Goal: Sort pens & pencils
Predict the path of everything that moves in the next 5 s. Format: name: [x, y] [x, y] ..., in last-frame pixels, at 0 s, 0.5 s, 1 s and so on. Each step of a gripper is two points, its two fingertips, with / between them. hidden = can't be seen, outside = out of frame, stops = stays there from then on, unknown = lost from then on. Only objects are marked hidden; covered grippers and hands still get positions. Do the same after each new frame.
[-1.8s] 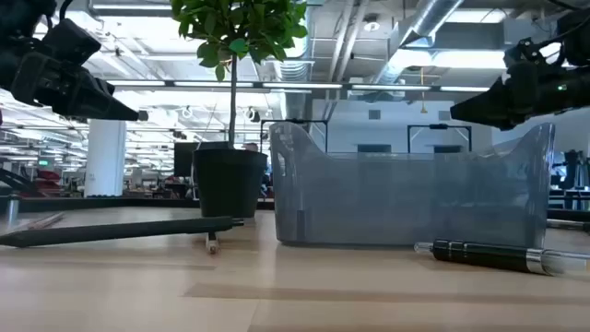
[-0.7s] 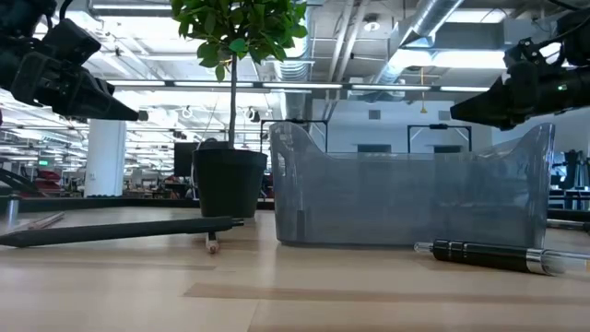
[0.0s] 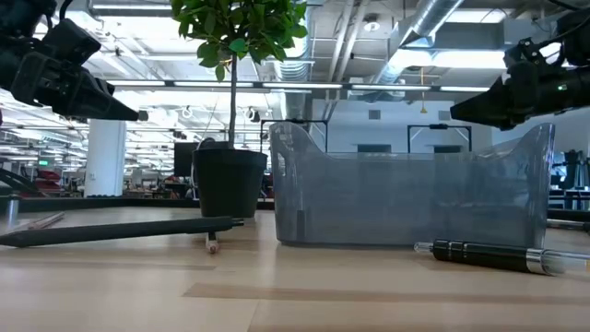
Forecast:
robot's right gripper: [450, 111]/[451, 117] [450, 111]/[451, 117] [450, 111]/[451, 117] [450, 109]/[451, 118] [448, 85]/[450, 100] [467, 12]/[468, 35] [482, 61]/[505, 76] [511, 112]/[546, 120] [506, 146]/[541, 158] [522, 169]/[561, 175] [529, 195]/[565, 196]

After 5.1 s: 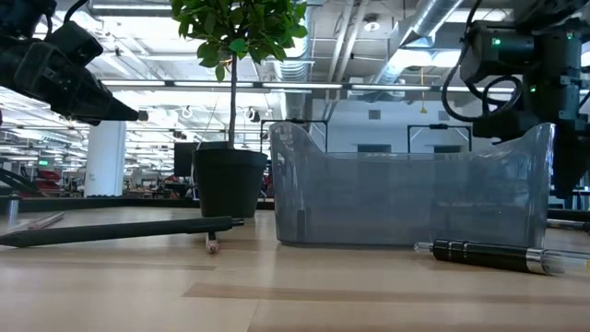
black and silver pen: [568, 224] [568, 224] [568, 224] [568, 224] [568, 224] [568, 224] [568, 224] [566, 224] [540, 216] [489, 175] [427, 135]
robot's right gripper: [526, 198]/[562, 200] [518, 218]/[561, 222] [529, 233]/[573, 233] [525, 233]/[570, 234] [521, 232]/[566, 233] [524, 230]/[550, 232] [529, 234]/[544, 234] [529, 234]/[540, 234] [496, 215]/[504, 216] [472, 182]/[479, 182] [394, 115]/[399, 117]

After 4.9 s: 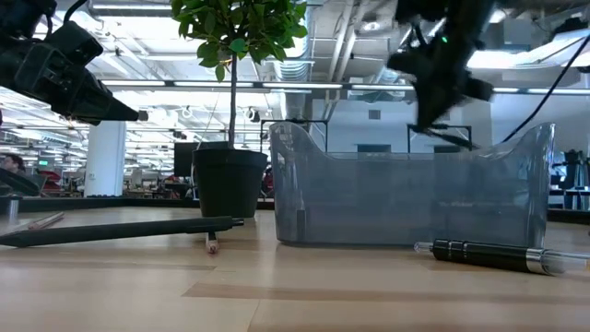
black and silver pen: [442, 137] [364, 125] hidden hidden hidden hidden hidden hidden hidden hidden hidden
robot's right gripper: [416, 129]/[421, 130] [342, 108]/[344, 110] [341, 169]/[342, 170] [344, 179]/[346, 181] [345, 180]/[348, 182] [342, 91]/[347, 103] outside outside outside outside outside

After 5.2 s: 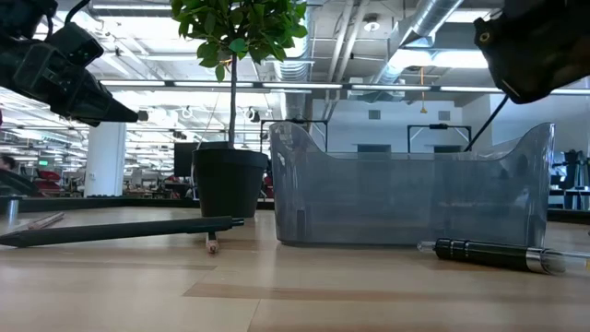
black and clear mechanical pencil: [516, 257] [516, 257] [517, 255] [517, 254] [512, 241] [443, 77] [391, 68] [348, 107] [351, 134] hidden hidden
robot's right gripper: outside outside outside outside outside outside [396, 50]/[397, 52] [363, 103]/[364, 102] [384, 136]/[384, 135] [381, 167]/[381, 166] [377, 171]/[378, 169]

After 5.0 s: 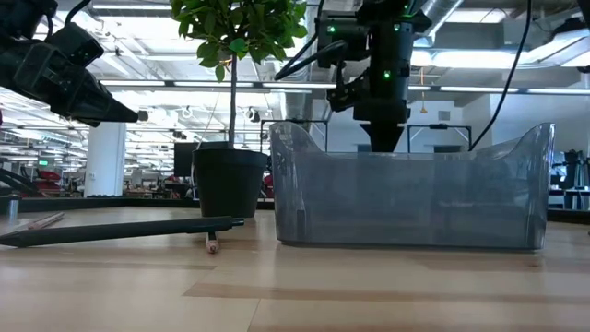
robot's right gripper: [377, 171]/[378, 169] [393, 135]/[399, 135] [498, 69]/[519, 74] outside outside outside outside outside outside outside outside

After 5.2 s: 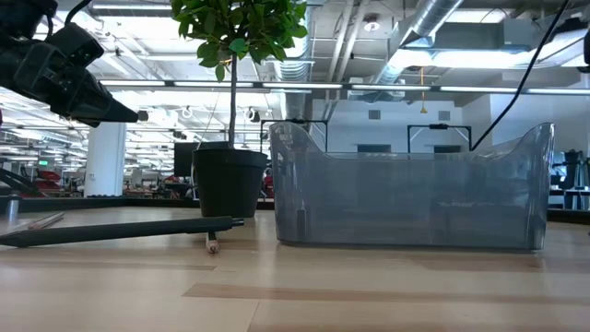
dark gray pen: hidden hidden hidden hidden hidden hidden hidden [579, 229] [578, 215] [579, 207] hidden

